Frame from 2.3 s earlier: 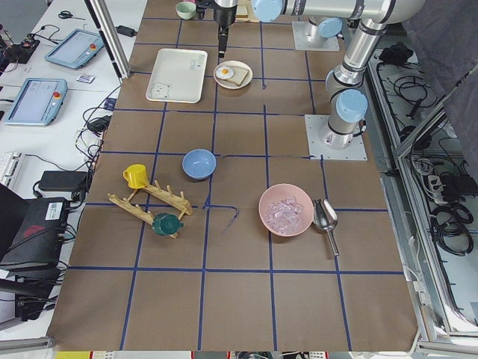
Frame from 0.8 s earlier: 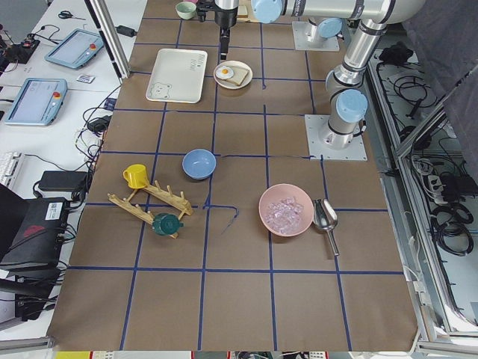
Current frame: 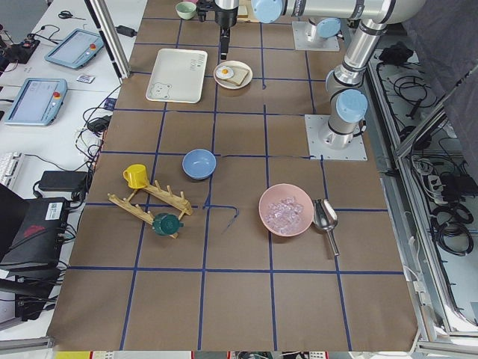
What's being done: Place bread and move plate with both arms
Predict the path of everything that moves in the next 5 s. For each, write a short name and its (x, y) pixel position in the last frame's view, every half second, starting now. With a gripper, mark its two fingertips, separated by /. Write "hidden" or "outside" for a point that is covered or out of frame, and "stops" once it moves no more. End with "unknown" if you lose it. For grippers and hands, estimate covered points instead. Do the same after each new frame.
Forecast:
robot's right gripper: outside outside outside outside (232, 3)/outside (236, 7)/(235, 4) (238, 8)/(237, 5) (240, 8)/(239, 6) (239, 6)/(239, 5) (239, 5)/(239, 5) (238, 1)/(238, 1)

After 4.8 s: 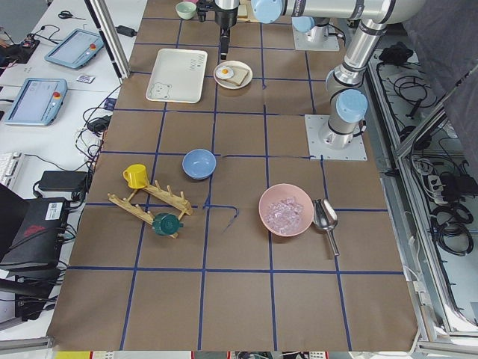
loose bread slice: (240, 10) hidden hidden hidden hidden (226, 69) (229, 71) stops
robot's right gripper: (238, 3)/(238, 3) outside outside outside (224, 31)/(224, 30) (229, 57)/(229, 57) (237, 62)/(237, 62) (239, 63)/(239, 63) (238, 62)/(239, 62) (235, 60)/(236, 58) (219, 40)/(220, 36)

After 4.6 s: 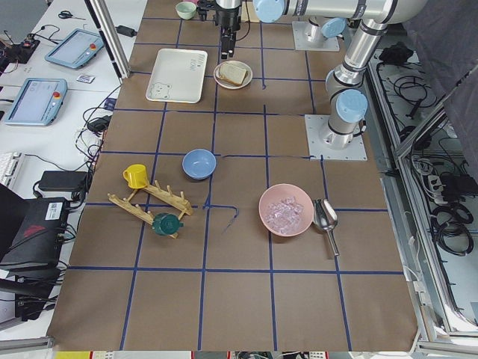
round cream plate: (233, 75) (233, 75) (233, 75) (233, 75) (233, 75) (233, 75) (231, 75) (229, 74) (227, 74) (219, 69) (208, 64)
robot's left gripper: (224, 60)/(224, 45) (224, 59)/(224, 44) (223, 63)/(223, 47) (218, 78)/(216, 62) (219, 87)/(216, 72) (224, 92)/(224, 78) (224, 93)/(225, 81) (225, 91)/(225, 85) (226, 88)/(226, 88) (224, 83)/(224, 82) (209, 76)/(209, 75)
robot's right gripper: (231, 56)/(232, 54) (214, 31)/(215, 26) outside outside outside stops

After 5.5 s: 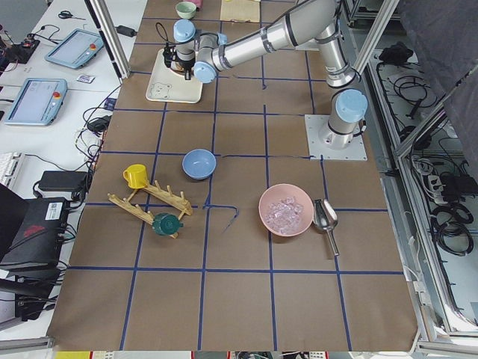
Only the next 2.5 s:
round cream plate: (187, 64) (182, 69) (179, 72) stops
robot's left gripper: (188, 78)/(188, 78) (181, 85)/(181, 84) (181, 85)/(181, 79) (190, 73)/(189, 57) (218, 55)/(216, 40) (227, 50)/(226, 35)

